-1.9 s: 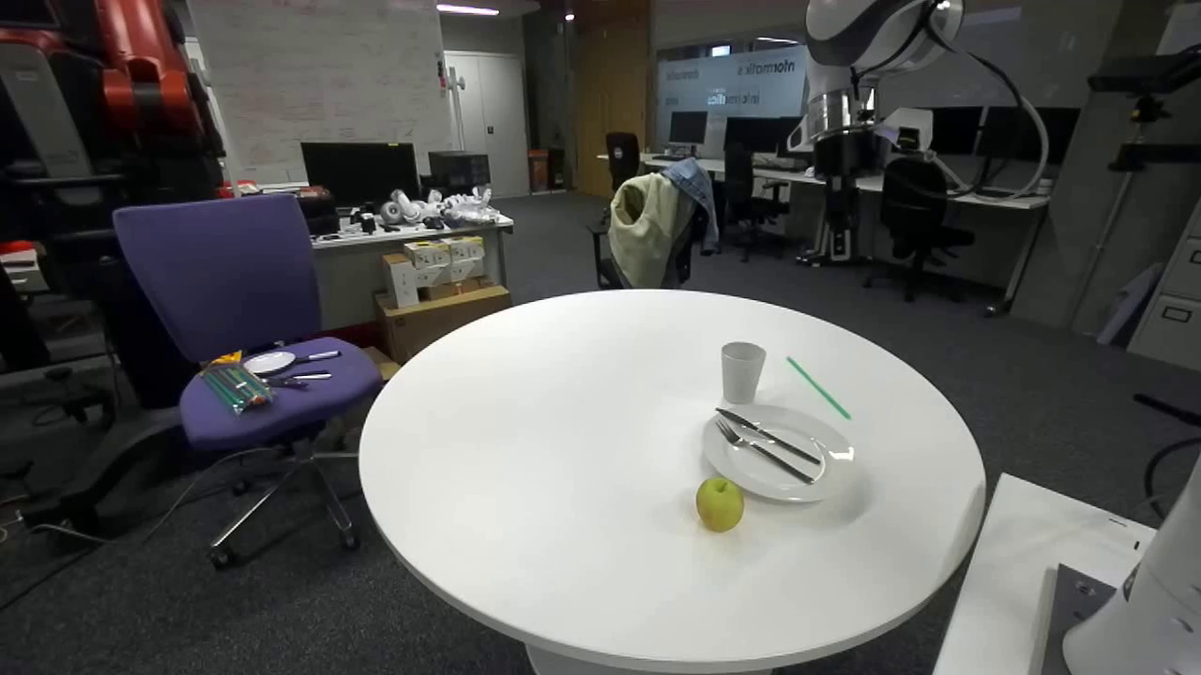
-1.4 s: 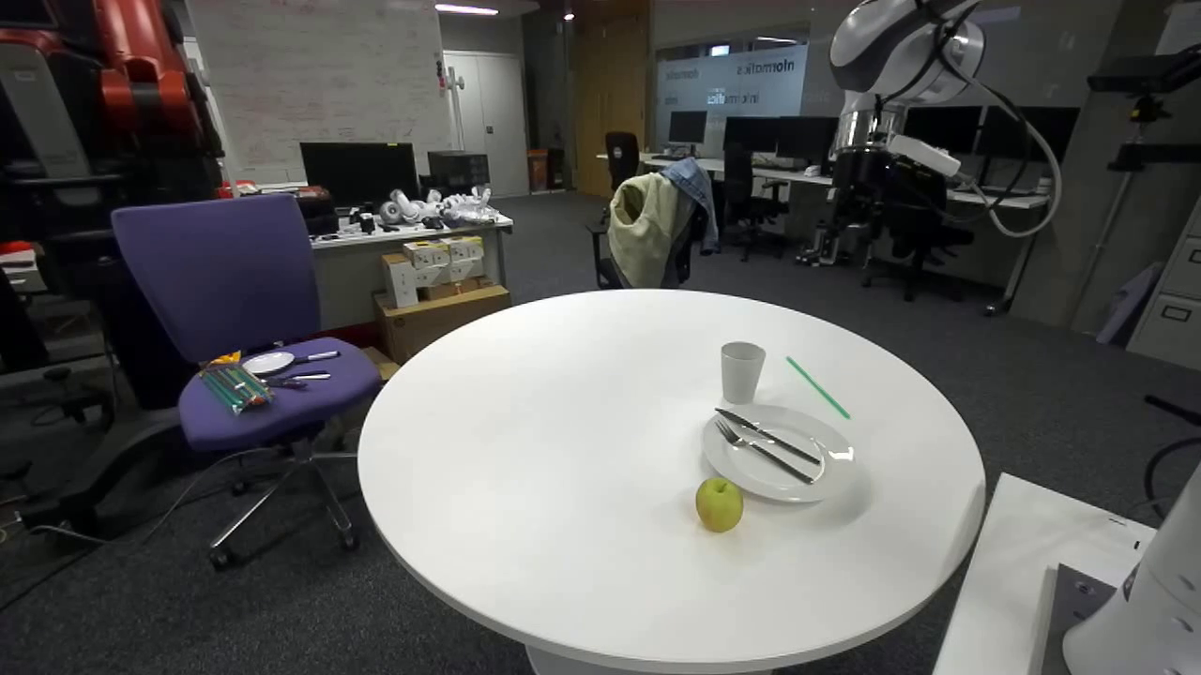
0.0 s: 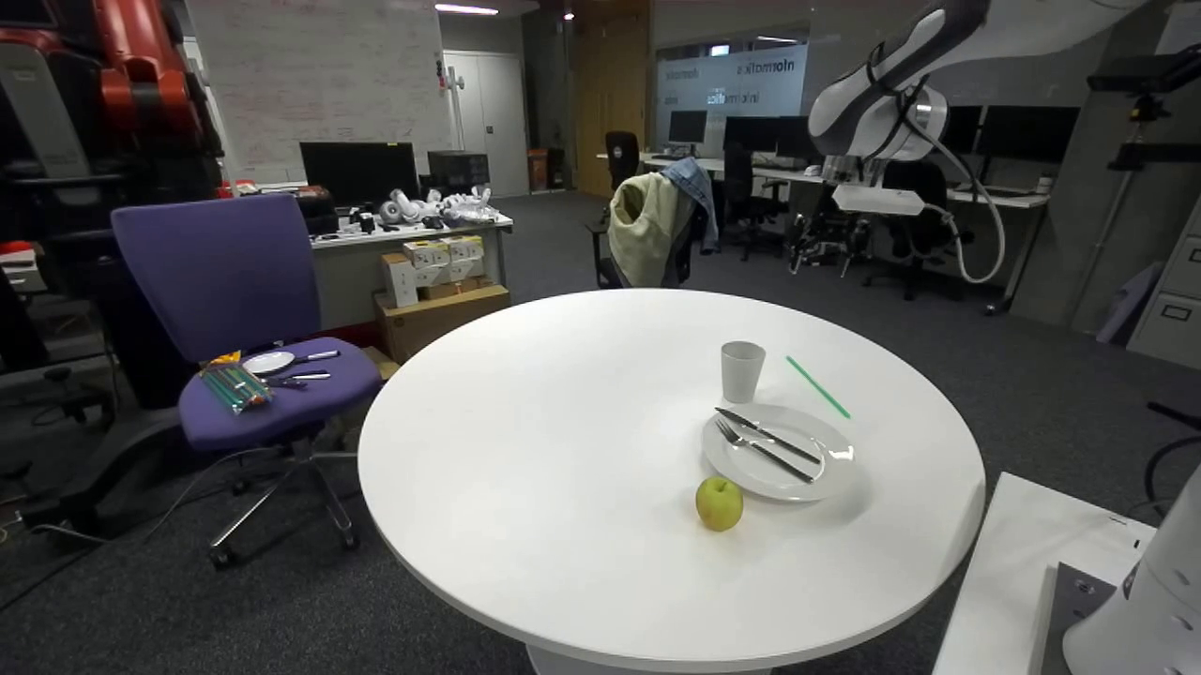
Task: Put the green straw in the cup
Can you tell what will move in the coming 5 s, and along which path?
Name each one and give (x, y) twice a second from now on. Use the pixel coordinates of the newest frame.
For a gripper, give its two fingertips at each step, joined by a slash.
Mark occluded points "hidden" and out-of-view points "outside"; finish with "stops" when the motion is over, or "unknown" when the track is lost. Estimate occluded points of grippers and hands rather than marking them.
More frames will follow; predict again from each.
gripper: (838, 275)/(796, 273) (832, 305)/(790, 304) (832, 319)/(790, 320) (834, 321)/(792, 322) (831, 334)/(789, 336) (829, 369)/(788, 373) (832, 372)/(792, 374) (831, 372)/(792, 375) (830, 373)/(796, 376) (818, 377)/(806, 379) (813, 378)/(812, 378)

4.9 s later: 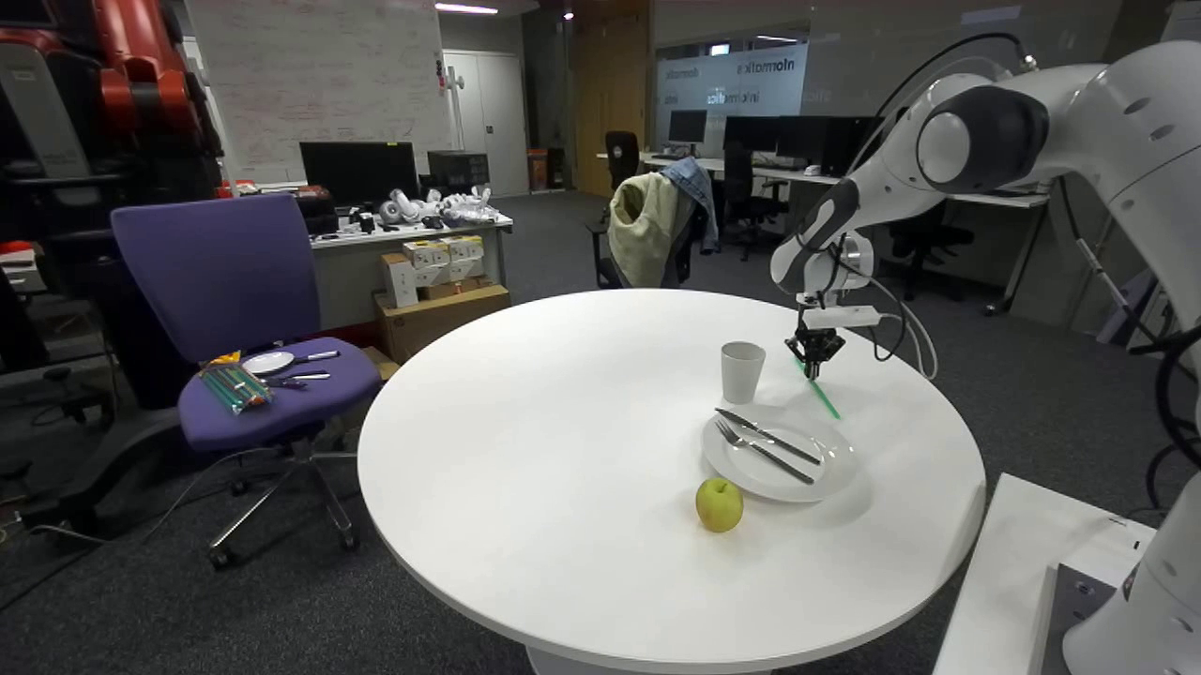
green straw: (816, 386) (816, 372) (811, 353) (791, 334) (766, 327) (764, 313) (768, 299) (760, 304) (754, 316) (748, 321) (744, 331)
gripper: (813, 378)/(812, 378) (814, 374)/(813, 374) (810, 340)/(810, 340) (790, 316)/(789, 317) (759, 310)/(759, 310) (765, 283)/(763, 283) (769, 268)/(768, 268) (756, 273)/(756, 273) (749, 285)/(747, 286) (747, 288)/(746, 288) (742, 292)/(741, 292)

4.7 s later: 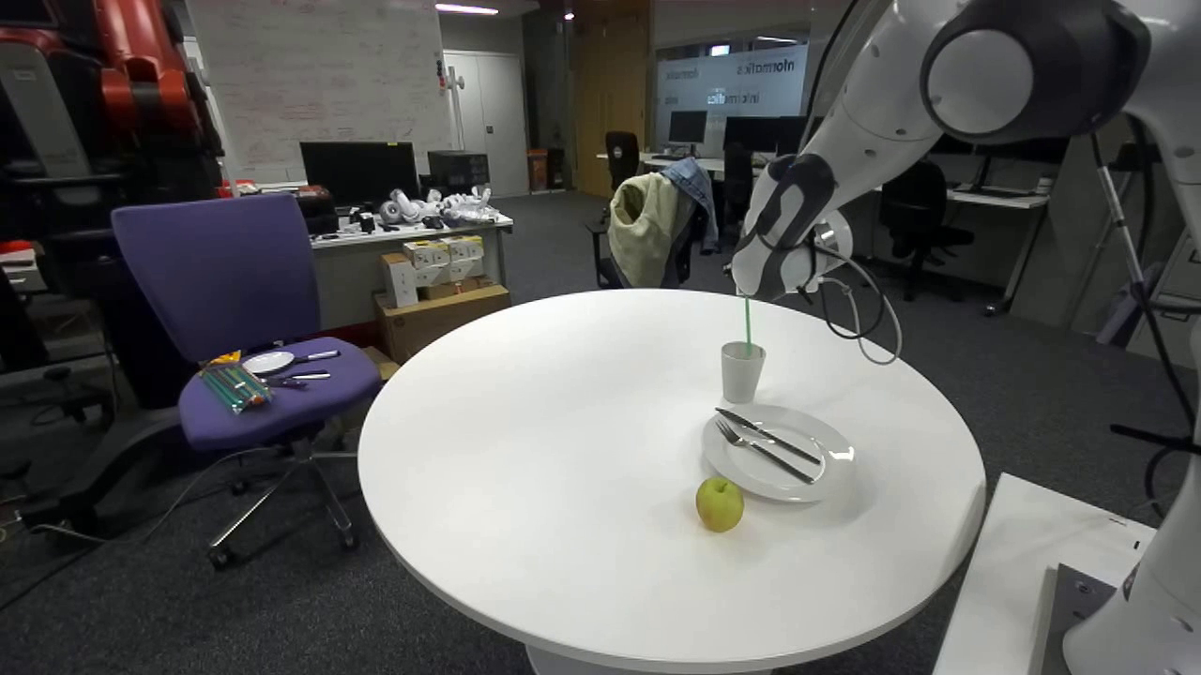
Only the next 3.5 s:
gripper: (745, 289)/(745, 289) (741, 300)/(741, 300) (740, 321)/(740, 321) (748, 318)/(731, 318) (766, 278)/(727, 274) (778, 255)/(736, 249) (810, 273)/(766, 271) (864, 299)/(818, 308)

